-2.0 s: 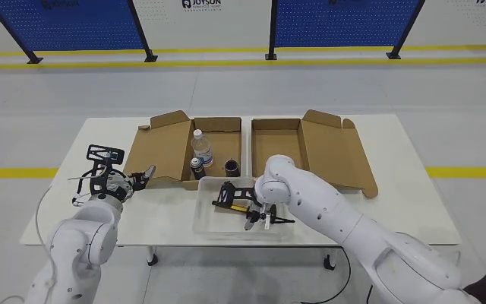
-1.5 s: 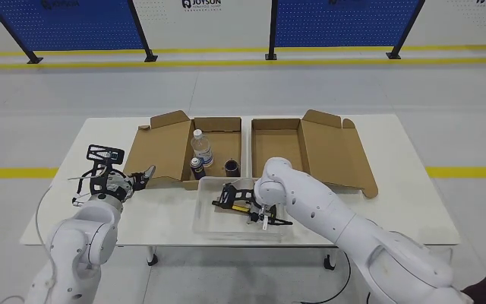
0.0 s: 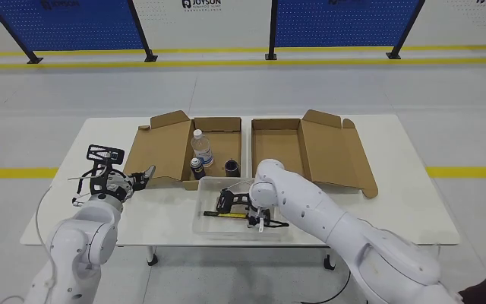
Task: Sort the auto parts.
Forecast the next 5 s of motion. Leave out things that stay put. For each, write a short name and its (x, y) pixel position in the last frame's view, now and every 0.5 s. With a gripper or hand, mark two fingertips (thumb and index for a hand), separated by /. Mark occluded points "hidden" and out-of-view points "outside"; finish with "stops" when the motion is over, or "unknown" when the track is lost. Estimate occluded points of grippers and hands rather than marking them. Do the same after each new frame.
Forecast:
black and yellow wiper blade: (232, 215) (232, 215) (232, 215) (231, 216) (227, 209) (225, 204) (225, 199) (225, 193) (226, 167) (260, 141) (289, 136)
robot's right gripper: (250, 226)/(255, 207) (253, 225)/(258, 201) (252, 222)/(256, 205) (252, 219)/(254, 210) (246, 212)/(249, 203) (245, 209)/(248, 199) (246, 204)/(250, 195) (247, 203)/(252, 194) (249, 180)/(254, 171) (274, 158)/(282, 153) (299, 155)/(307, 152)

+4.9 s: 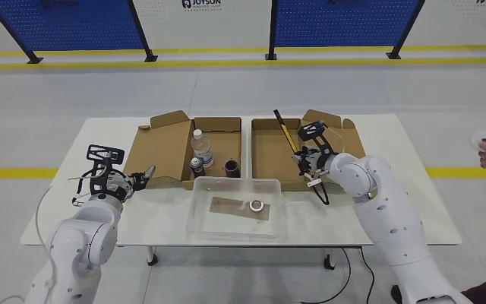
black and yellow wiper blade: (288, 136) (293, 137) (289, 153) (285, 161) stops
white VR controller: (483, 144) (474, 154) (470, 156) (478, 149) hidden hidden hidden hidden (484, 226) (484, 230) hidden
human hand: (480, 144)/(479, 154) (463, 148)/(464, 157) (459, 150)/(460, 159) (473, 148)/(473, 156) outside outside outside outside (484, 220)/(476, 214) (484, 225)/(478, 219) outside
robot's right gripper: (297, 155)/(305, 152) (301, 155)/(310, 154) (298, 158)/(310, 156) (292, 153)/(313, 147) (268, 171)/(295, 143) (245, 213)/(259, 178) (250, 223)/(262, 193) (252, 221)/(263, 192) (249, 221)/(258, 197) (245, 225)/(254, 200) (238, 224)/(244, 199)

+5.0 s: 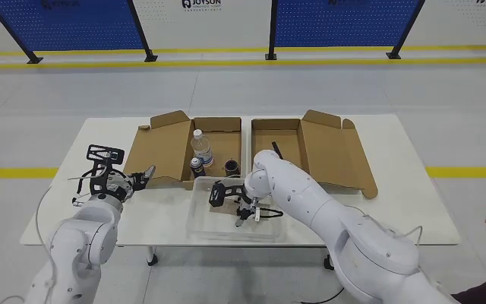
white tape roll: hidden (246, 207) (246, 206) (247, 206) (248, 209) (246, 210) (238, 201) (223, 188) (213, 188) (242, 177) (270, 166)
human hand: outside (484, 216)/(478, 210) (484, 219)/(474, 211) (484, 225)/(469, 213) (484, 229)/(469, 215) (484, 222)/(475, 212) outside outside outside outside outside
robot's right gripper: (238, 224)/(244, 199) (245, 200)/(249, 187) (248, 204)/(253, 191) (250, 204)/(255, 194) (251, 206)/(254, 199) (251, 205)/(252, 204) (240, 193)/(240, 192) (225, 181)/(225, 180) (215, 179)/(215, 178) (238, 152)/(238, 152) (291, 145)/(292, 145)

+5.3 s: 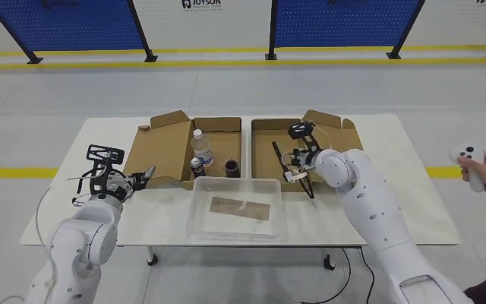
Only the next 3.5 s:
white tape roll: (287, 159) (282, 163) (277, 164) stops
white VR controller: (470, 163) (460, 172) (471, 162) (484, 146) hidden hidden hidden hidden
human hand: (459, 160)/(462, 170) (447, 169)/(452, 178) (463, 162)/(465, 170) (484, 149)/(481, 156) outside outside outside outside
robot's right gripper: (295, 155)/(296, 155) (285, 161)/(291, 159) (272, 152)/(291, 144) (276, 141)/(310, 127) (305, 156)/(344, 144) (316, 171)/(355, 157) (316, 171)/(355, 157) unknown

